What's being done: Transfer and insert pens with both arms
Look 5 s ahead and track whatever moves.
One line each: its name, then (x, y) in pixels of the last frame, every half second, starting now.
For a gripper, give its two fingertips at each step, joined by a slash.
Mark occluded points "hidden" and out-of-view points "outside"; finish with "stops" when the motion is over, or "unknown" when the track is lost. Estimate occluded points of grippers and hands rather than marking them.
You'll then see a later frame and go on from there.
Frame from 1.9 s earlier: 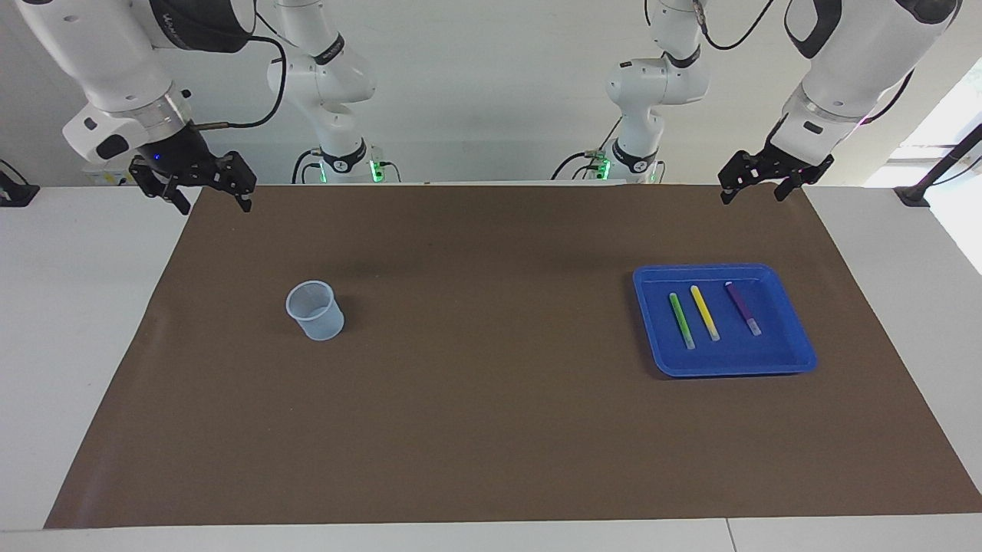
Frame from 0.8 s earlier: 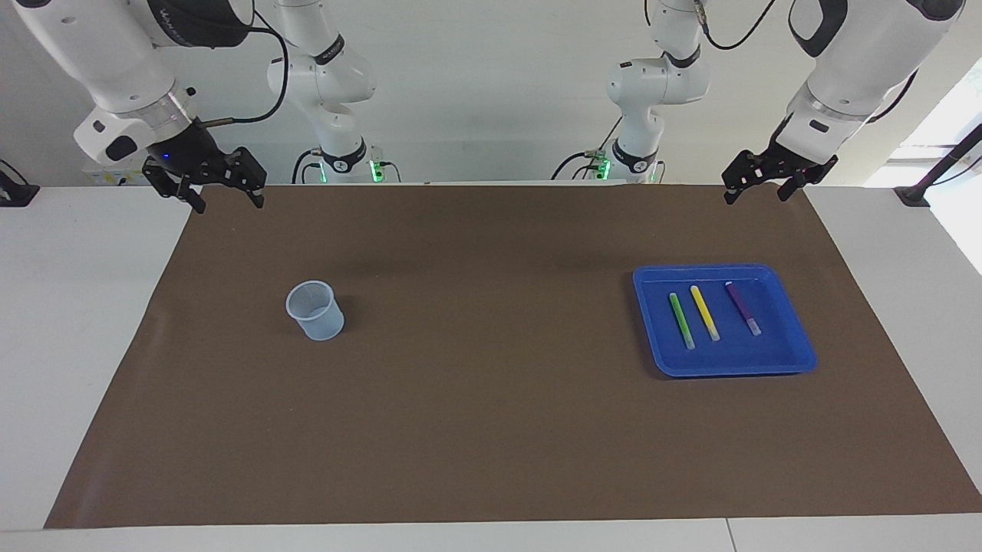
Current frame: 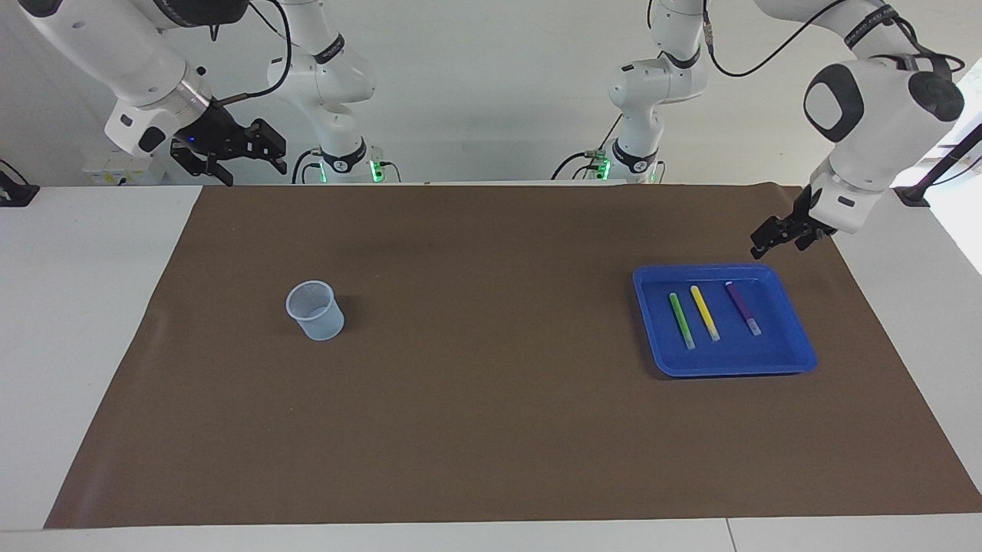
purple pen: (743, 308) (743, 308) (743, 308) (743, 308) (743, 308) (746, 307) (749, 307) (746, 290) (667, 262) (597, 244) (559, 238)
robot's left gripper: (755, 254)/(796, 245) (759, 317)/(795, 308) (742, 322)/(775, 314) (738, 323)/(768, 317) (741, 322)/(764, 318) (748, 321)/(755, 320) (750, 322)/(757, 321) (751, 307)/(758, 305) (679, 277)/(683, 272) (604, 259)/(605, 252) (567, 253)/(568, 246)
robot's right gripper: (233, 181)/(283, 170) (260, 197)/(308, 179) (302, 209)/(345, 193) (343, 222)/(380, 206) (393, 234)/(422, 221) (439, 233)/(464, 223) (469, 246)/(495, 238) (477, 246)/(503, 238) (499, 240)/(526, 233) (518, 229)/(546, 219) (530, 224)/(554, 216)

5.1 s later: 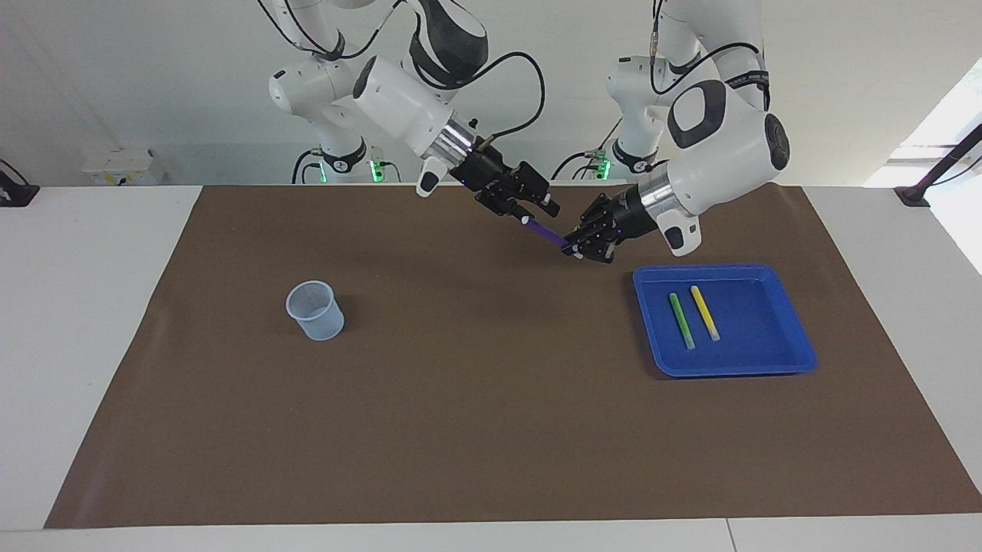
purple pen: (552, 238) (552, 238) (552, 238) (554, 239) (555, 239) (542, 241) (470, 250) (335, 262) (295, 279) (300, 292) (308, 303)
robot's left gripper: (564, 253)/(565, 245) (564, 253)/(564, 245) (565, 254)/(565, 246) (565, 254)/(565, 246) (568, 254)/(568, 247) (565, 259)/(566, 240) (578, 271)/(576, 231) (616, 283)/(629, 257) (696, 294)/(728, 284) (714, 308)/(755, 311) (700, 312)/(739, 317)
robot's right gripper: (533, 222)/(556, 214) (531, 227)/(551, 219) (530, 233)/(546, 227) (532, 232)/(549, 226) (537, 234)/(543, 232) (537, 234)/(543, 232) (461, 247)/(469, 245) (311, 259)/(321, 256) (276, 277)/(286, 274) (294, 291)/(304, 288) (285, 293)/(321, 283)

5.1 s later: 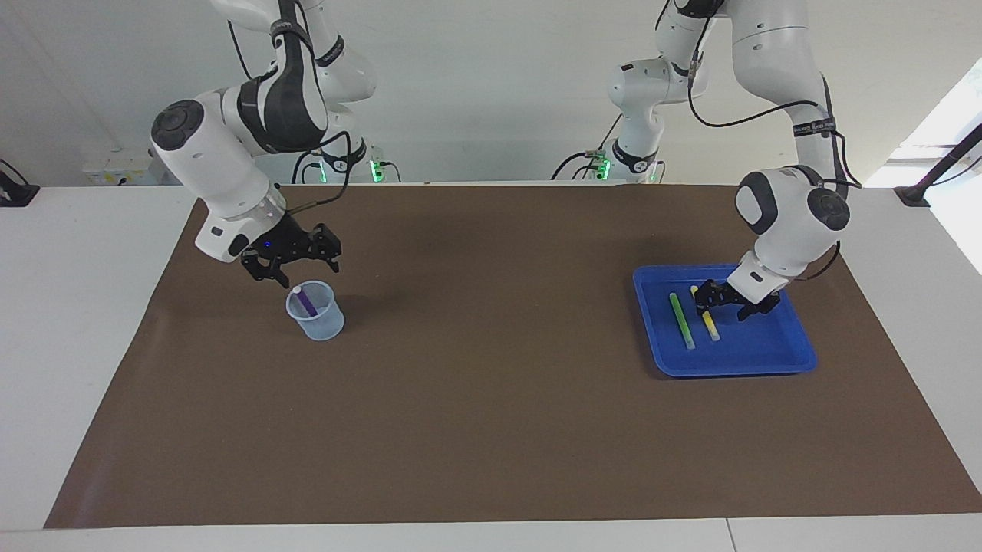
yellow pen: (704, 313) (704, 313) (704, 313) (704, 313) (710, 313) (705, 303) (668, 279) (604, 251) (563, 234) (545, 225) (543, 224)
robot's left gripper: (700, 313)/(738, 318) (698, 317)/(734, 322) (699, 319)/(727, 323) (700, 321)/(720, 324) (706, 322)/(713, 323) (716, 317)/(724, 317) (669, 293)/(674, 290) (601, 262)/(604, 255) (571, 248)/(572, 241) (551, 234)/(552, 227) (551, 236)/(551, 229)
robot's right gripper: (290, 286)/(333, 272) (348, 265)/(386, 251) (416, 245)/(446, 237) (474, 240)/(502, 236) (493, 238)/(521, 236) (493, 237)/(521, 236) (494, 235)/(522, 234) (496, 231)/(522, 227) (510, 224)/(536, 219) (520, 222)/(544, 214) (522, 222)/(544, 215)

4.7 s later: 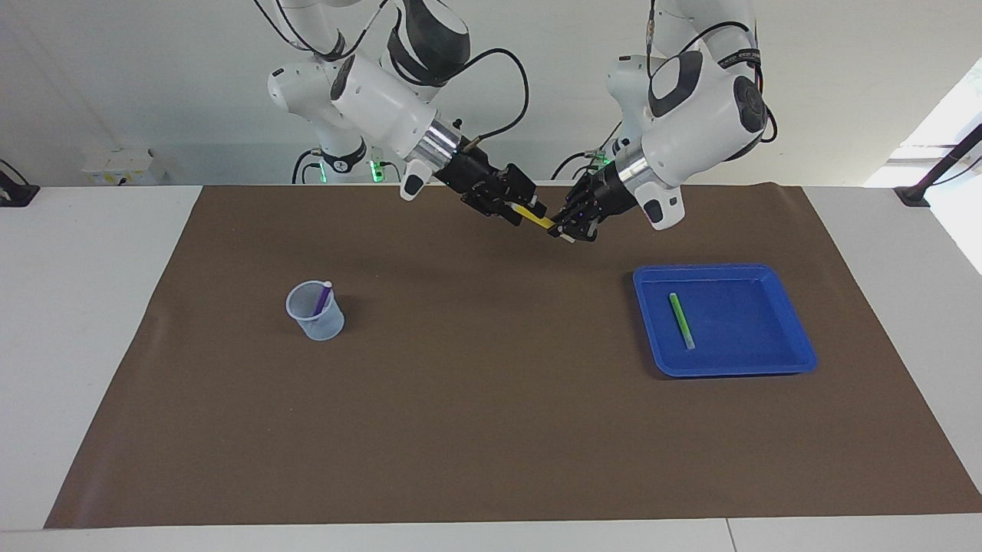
yellow pen: (543, 224) (543, 224) (545, 224) (478, 227) (388, 236) (290, 258) (293, 278) (305, 297) (304, 303) (311, 313) (313, 316)
green pen: (681, 320) (681, 320) (681, 320) (681, 320) (681, 320) (681, 320) (681, 320) (681, 320) (682, 320) (687, 320) (690, 300)
robot's left gripper: (551, 234)/(552, 227) (550, 236)/(551, 229) (553, 236)/(553, 229) (560, 245)/(560, 217) (627, 266)/(637, 237) (679, 283)/(712, 276) (675, 307)/(715, 309) (664, 322)/(702, 326) (670, 327)/(693, 330) (681, 330)/(688, 331) (687, 315)/(695, 315)
robot's right gripper: (521, 222)/(543, 215) (525, 222)/(542, 216) (531, 222)/(537, 220) (518, 223)/(524, 221) (368, 235)/(377, 232) (276, 257)/(284, 253) (283, 278)/(292, 275) (282, 283)/(301, 276) (290, 270)/(333, 248) (370, 247)/(407, 231) (414, 234)/(449, 225)

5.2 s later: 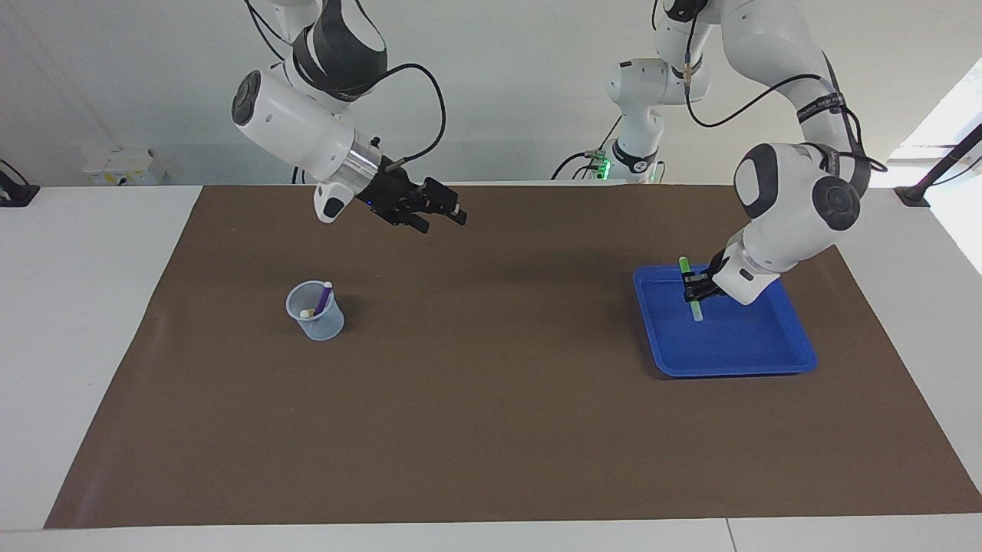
green pen: (690, 288) (638, 246) (577, 226) (559, 227) (555, 227) (555, 227) (554, 227) (554, 227) (534, 229) (407, 249) (322, 278)
robot's left gripper: (686, 299)/(694, 299) (638, 258)/(642, 254) (577, 238)/(579, 232) (565, 238)/(565, 231) (561, 237)/(561, 230) (560, 237)/(560, 230) (560, 237)/(559, 230) (559, 237)/(559, 230) (564, 245)/(561, 212) (571, 250)/(569, 213) (597, 260)/(605, 229)
robot's right gripper: (429, 229)/(463, 222) (456, 228)/(489, 223) (492, 221)/(523, 218) (515, 215)/(546, 210) (526, 215)/(546, 212) (529, 216)/(546, 213) (529, 219)/(544, 216) (534, 220)/(540, 218) (524, 222)/(531, 220) (399, 245)/(408, 242) (298, 279)/(307, 274)

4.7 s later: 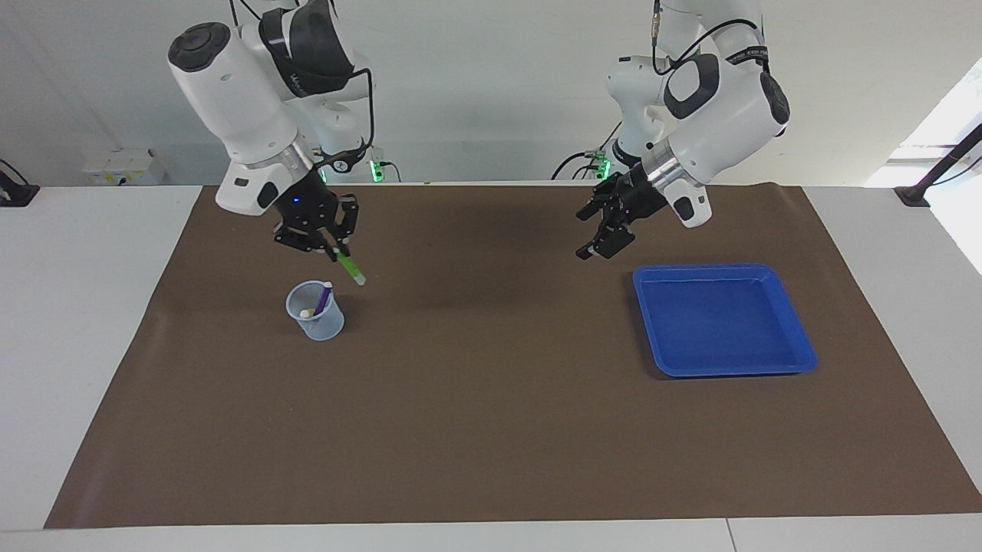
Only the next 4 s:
green pen: (345, 259) (307, 291) (302, 288) (304, 299) stops
robot's left gripper: (579, 256)/(578, 220) (627, 257)/(645, 230) (688, 224)/(729, 209) (704, 190)/(757, 194) (698, 219)/(749, 221) (709, 214)/(760, 215) (714, 216)/(765, 216) stops
robot's right gripper: (341, 257)/(351, 253) (300, 288)/(309, 283) (292, 280)/(301, 275) (273, 273)/(312, 255) (239, 242)/(291, 224) (195, 208)/(253, 200) (192, 204)/(249, 201) (195, 198)/(253, 195) (197, 197)/(254, 194)

